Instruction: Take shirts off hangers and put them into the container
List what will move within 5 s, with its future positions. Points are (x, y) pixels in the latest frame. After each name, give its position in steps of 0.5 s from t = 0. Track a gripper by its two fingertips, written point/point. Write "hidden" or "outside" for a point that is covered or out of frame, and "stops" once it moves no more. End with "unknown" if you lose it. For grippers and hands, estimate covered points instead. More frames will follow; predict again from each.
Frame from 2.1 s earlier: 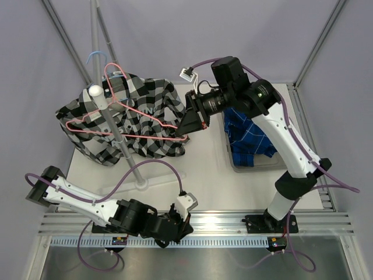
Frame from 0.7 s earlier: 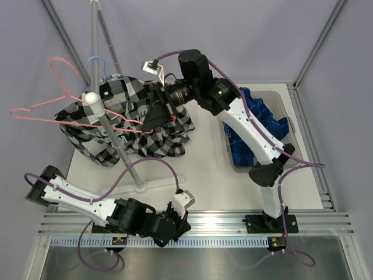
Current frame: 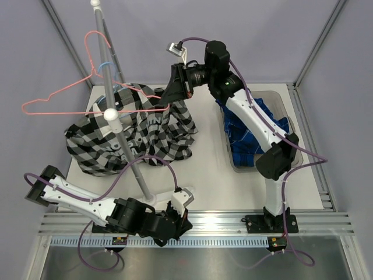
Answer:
pink wire hanger: (95, 89) (118, 108) (118, 106) (101, 108) (99, 116) (101, 111) (98, 110) (94, 114) (101, 124) (106, 129) (106, 127)
blue wire hanger: (115, 97) (121, 100) (121, 99) (116, 100) (116, 103) (117, 105) (117, 106) (116, 106) (116, 107) (115, 107) (112, 107)
black and white checkered shirt: (131, 129) (135, 128) (142, 124) (136, 127) (135, 129) (135, 129) (134, 130) (133, 131) stops
grey and white clothes rack: (123, 115) (126, 114) (125, 114) (121, 115) (119, 116) (121, 115) (120, 114) (118, 113) (119, 113) (117, 113) (115, 113)
robot's left gripper: (192, 225)/(192, 225) (193, 224)/(193, 224) (195, 224)/(195, 224) (195, 223)/(195, 223) (197, 221)/(197, 221) (194, 201)/(194, 201) (192, 187)/(192, 187) (193, 185)/(193, 185) stops
robot's right gripper: (159, 104)/(159, 104) (177, 123)/(177, 123) (174, 120)/(174, 120) (155, 121)/(155, 121) (156, 139)/(156, 139) (160, 130)/(160, 130) (157, 130)/(157, 130) (154, 129)/(154, 129) (162, 143)/(162, 143) (164, 139)/(164, 139) (164, 133)/(164, 133)

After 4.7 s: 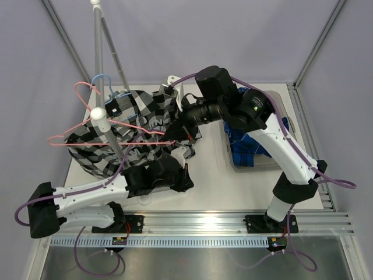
pink wire hanger: (105, 127) (107, 128) (106, 128) (99, 141) (112, 180) (118, 183) (119, 185) stops
robot's left gripper: (193, 184)/(193, 184) (192, 184)/(192, 184) (193, 184)/(193, 184) (194, 186)/(194, 186) (193, 188)/(193, 188) (203, 213)/(205, 215) (185, 235)/(186, 235) (180, 236)/(180, 236) stops
robot's right gripper: (164, 138)/(164, 138) (168, 141)/(168, 141) (172, 147)/(173, 143) (172, 150)/(180, 128) (161, 137)/(171, 116) (180, 131)/(194, 118) (182, 147)/(193, 136) (170, 168)/(179, 157) (163, 173)/(170, 160) (158, 186)/(163, 171) (156, 184)/(161, 169)

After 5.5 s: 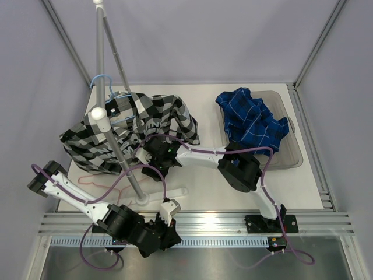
pink wire hanger: (121, 185) (126, 179) (130, 173) (135, 165) (134, 162) (129, 167) (125, 159) (110, 148) (94, 137) (80, 122) (68, 106)
robot's left gripper: (180, 238)/(181, 239) (179, 238)/(180, 239) (182, 235)/(183, 237) (183, 233)/(184, 235) (183, 232)/(184, 234) (191, 236)/(192, 237) (185, 231)/(186, 232) stops
robot's right gripper: (157, 181)/(159, 172) (159, 176)/(159, 176) (163, 177)/(163, 177) (170, 164)/(170, 164) (164, 169)/(164, 169) (163, 171)/(163, 171) (160, 158)/(160, 158) (153, 153)/(153, 153) (145, 149)/(145, 149) (131, 136)/(131, 136) (122, 127)/(122, 127)

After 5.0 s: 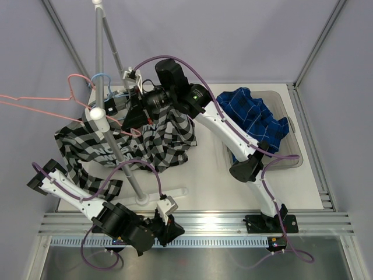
pink wire hanger: (68, 106) (78, 106) (91, 117) (100, 122) (110, 135) (114, 135) (117, 131) (103, 131) (100, 133) (101, 131) (100, 130)
blue wire hanger: (111, 106) (112, 106) (113, 106) (114, 105) (112, 106) (110, 106) (110, 106) (101, 107) (97, 107) stops
black and white checkered shirt: (124, 138) (124, 138) (124, 137) (126, 137) (125, 137) (124, 137) (124, 137) (119, 136) (117, 135) stops
grey and white clothes rack: (116, 113) (116, 113) (117, 113) (118, 113) (116, 113) (115, 113) (114, 113) (107, 113) (104, 113) stops
robot's left gripper: (183, 229)/(184, 230) (183, 228)/(183, 229) (181, 228)/(182, 229) (180, 227)/(181, 228) (177, 222)/(179, 223) (177, 216)/(179, 218) (180, 201)/(180, 201) (168, 197)/(168, 197) (165, 197)/(165, 197) (169, 196)/(169, 196) (170, 196)/(170, 196)
robot's right gripper: (122, 128)/(122, 128) (130, 126)/(130, 126) (142, 137)/(142, 137) (149, 138)/(149, 135) (161, 137)/(170, 119) (159, 104)/(174, 85) (193, 100)/(214, 90) (197, 97)/(213, 88) (168, 100)/(176, 84) (153, 105)/(155, 91) (148, 103)/(148, 99)

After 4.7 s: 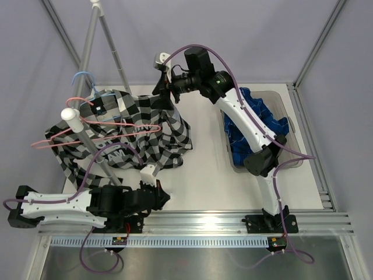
pink wire hanger: (94, 129) (104, 130) (104, 132) (101, 131) (100, 132) (101, 132) (99, 131) (100, 132) (99, 133) stops
blue wire hanger: (96, 107) (95, 108) (92, 106) (93, 92) (132, 80) (183, 79) (214, 106) (206, 128) (201, 140) (197, 149) (193, 144)
black and white checkered shirt: (117, 135) (115, 135) (113, 134) (114, 125) (145, 120) (181, 121) (204, 137) (208, 157) (207, 165) (205, 170) (202, 170)
robot's left gripper: (169, 196)/(169, 196) (170, 196)/(170, 196) (171, 197)/(171, 197) (168, 196)/(173, 198) (168, 196)/(177, 199) (180, 206)/(191, 213) (216, 192)/(227, 203) (200, 148)/(208, 153) (192, 127)/(206, 134) (192, 124)/(205, 129) (200, 126)/(200, 126)
robot's right gripper: (151, 107)/(152, 94) (147, 104)/(147, 104) (144, 107)/(144, 107) (147, 93)/(147, 93) (181, 91)/(181, 91) (222, 101)/(222, 101) (241, 128)/(241, 128) (242, 155)/(242, 155) (241, 167)/(241, 167) (241, 171)/(241, 171) (241, 174)/(244, 168)

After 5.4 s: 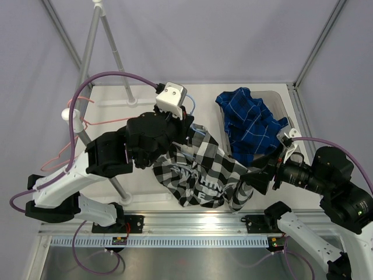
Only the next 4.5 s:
pink wire hanger: (95, 132) (95, 132) (95, 132) (95, 132) (94, 132) hidden (102, 135) (97, 135) stops
blue wire hanger: (191, 140) (187, 132) (186, 125) (185, 118) (187, 115) (192, 117) (207, 140) (202, 172) (192, 184) (193, 186)
black and white checkered shirt: (199, 170) (199, 166) (203, 161) (207, 157) (205, 155) (197, 158) (203, 153) (238, 99) (274, 69) (299, 86)
robot's left gripper: (192, 116)/(192, 116) (186, 107)/(186, 107) (188, 108)/(188, 108) (179, 94)/(179, 94) (181, 74)/(181, 74) (172, 84)/(172, 84) (195, 93)/(195, 93) (196, 137)/(196, 137) (196, 163)/(196, 163) (198, 164)/(198, 164)
robot's right gripper: (241, 175)/(250, 162) (243, 180)/(252, 168) (242, 168)/(244, 166) (253, 170)/(253, 170) (292, 174)/(292, 174) (255, 152)/(255, 152) (234, 132)/(234, 132) (267, 24)/(267, 24) outside outside

